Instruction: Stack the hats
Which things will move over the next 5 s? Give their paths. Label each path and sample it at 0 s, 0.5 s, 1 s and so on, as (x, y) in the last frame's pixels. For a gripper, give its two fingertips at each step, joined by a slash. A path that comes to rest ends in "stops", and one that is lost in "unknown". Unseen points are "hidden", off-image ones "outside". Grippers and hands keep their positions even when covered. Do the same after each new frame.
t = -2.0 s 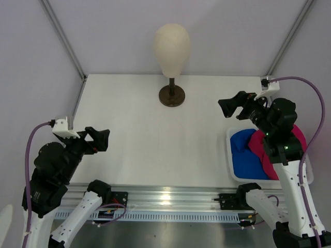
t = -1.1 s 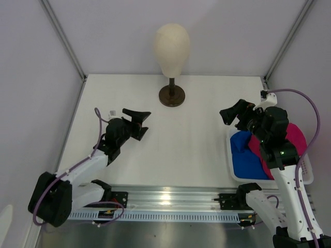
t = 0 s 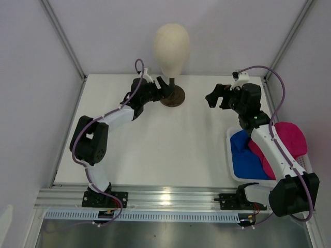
robot's left gripper: (162, 93)/(173, 90) (164, 89)/(175, 91) (165, 80)/(178, 80) (163, 89)/(173, 88) (158, 90)/(158, 90) (158, 90)/(158, 90) (161, 87)/(161, 87) (159, 94)/(159, 94) (165, 89)/(165, 89) (170, 87)/(170, 87) (175, 90)/(175, 90)
robot's right gripper: (207, 96)/(223, 95) (208, 89)/(225, 86) (206, 88)/(222, 85) (201, 88)/(214, 89) (195, 91)/(195, 91) (182, 83)/(182, 83) (180, 84)/(181, 84) (179, 90)/(179, 90) (179, 93)/(180, 93) (177, 97)/(177, 97) (175, 105)/(175, 105)

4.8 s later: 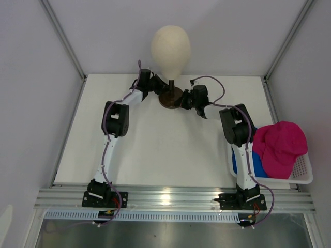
mannequin head on wooden stand: (171, 65) (177, 67) (183, 72) (181, 78) (170, 87) (169, 88) (169, 88) (169, 88) (168, 88) (168, 87) (168, 85)
robot's left gripper: (173, 89)/(173, 89) (179, 90)/(179, 90) (187, 92)/(187, 92) (186, 103)/(186, 103) (184, 106)/(184, 106) (160, 102)/(160, 102) (156, 124)/(157, 123) (156, 129)/(160, 126) (156, 128)/(160, 125) (156, 123)/(159, 120) (155, 116)/(158, 114)
robot's right gripper: (175, 104)/(175, 104) (190, 102)/(190, 102) (186, 96)/(186, 96) (183, 106)/(183, 106) (172, 114)/(172, 114) (176, 115)/(176, 115) (181, 103)/(181, 103) (178, 108)/(183, 109) (177, 113)/(181, 114) (180, 117)/(183, 118) (179, 121)/(182, 121)

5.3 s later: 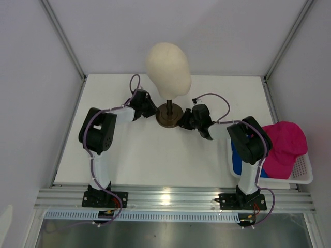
mannequin head on wooden stand: (169, 82) (172, 82) (176, 82) stops
pink baseball cap: (285, 148) (285, 148) (285, 148) (285, 148) (285, 148) (283, 144) (279, 132) (250, 108) (217, 81) (203, 59) (186, 56)
robot's left gripper: (156, 113)/(159, 111) (158, 114)/(163, 111) (130, 100)/(145, 96) (109, 101)/(127, 99) (112, 113)/(129, 112) (112, 118)/(130, 118) (111, 118)/(129, 119) (121, 114)/(136, 121) (132, 83)/(145, 87) (137, 61)/(149, 62) (137, 46)/(151, 45)
robot's right gripper: (177, 123)/(179, 124) (179, 126)/(184, 127) (195, 114)/(210, 118) (267, 108)/(284, 124) (281, 123)/(296, 140) (272, 129)/(287, 141) (279, 122)/(279, 122) (249, 85)/(249, 85) (221, 71)/(221, 71) (210, 46)/(210, 46) (174, 45)/(174, 45)

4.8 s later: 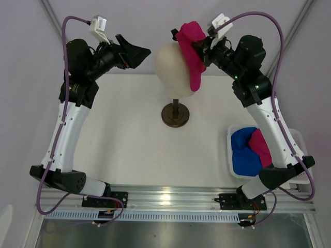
pink baseball cap: (192, 52) (179, 61) (177, 62) (177, 63) (177, 64) (176, 65) (177, 67) (178, 68) (179, 68) (179, 68) (176, 65)
robot's left gripper: (136, 50)/(150, 50) (138, 38)/(148, 34) (141, 40)/(147, 33) (149, 46)/(153, 41) (155, 47)/(156, 46) (146, 42)/(146, 42) (145, 50)/(145, 50) (147, 55)/(147, 55) (147, 57)/(147, 57) (147, 58)/(147, 58) (144, 57)/(144, 57)
robot's right gripper: (191, 43)/(191, 43) (163, 51)/(163, 51) (160, 55)/(160, 55) (159, 57)/(159, 56) (158, 59)/(159, 58) (160, 60)/(162, 57) (178, 56)/(196, 42) (209, 75)/(223, 76) (204, 79)/(214, 83) (201, 81)/(206, 83) (202, 78)/(202, 78)

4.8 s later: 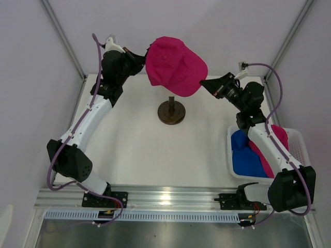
pink baseball cap: (175, 66) (177, 62) (176, 59) (175, 59) (176, 65) (176, 64) (175, 63) (175, 60) (175, 60) (175, 64) (175, 64)
robot's left gripper: (146, 58)/(146, 58) (143, 50)/(143, 50) (141, 42)/(141, 42) (140, 55)/(140, 55) (143, 59)/(143, 59) (144, 60)/(144, 60) (143, 62)/(143, 62) (141, 63)/(141, 63) (142, 54)/(142, 54) (143, 64)/(143, 64) (143, 65)/(144, 65)
robot's right gripper: (201, 81)/(201, 81) (206, 72)/(206, 72) (211, 59)/(211, 59) (207, 65)/(207, 65) (207, 78)/(207, 78) (203, 76)/(206, 84) (192, 86)/(194, 88) (191, 82)/(191, 82) (191, 83)/(191, 83) (189, 84)/(189, 84) (199, 75)/(206, 79)

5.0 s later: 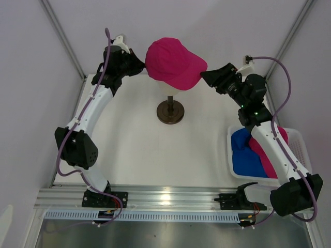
pink baseball cap: (270, 150) (270, 150) (270, 150) (270, 150) (270, 150) (271, 149) (273, 134) (238, 93) (242, 49) (209, 33) (174, 19)
robot's left gripper: (143, 65)/(144, 65) (123, 64)/(139, 61) (108, 75)/(128, 72) (107, 99)/(126, 99) (108, 105)/(126, 105) (107, 105)/(126, 106) (106, 105)/(125, 105) (106, 80)/(124, 81) (131, 62)/(144, 61) (138, 36)/(148, 34) (144, 34)/(151, 29)
robot's right gripper: (201, 73)/(207, 77) (214, 70)/(222, 75) (263, 95)/(277, 109) (271, 134)/(283, 152) (265, 143)/(274, 161) (271, 145)/(273, 150) (276, 129)/(276, 129) (250, 85)/(250, 85) (256, 37)/(256, 37) (226, 4)/(226, 4) (187, 3)/(187, 3)

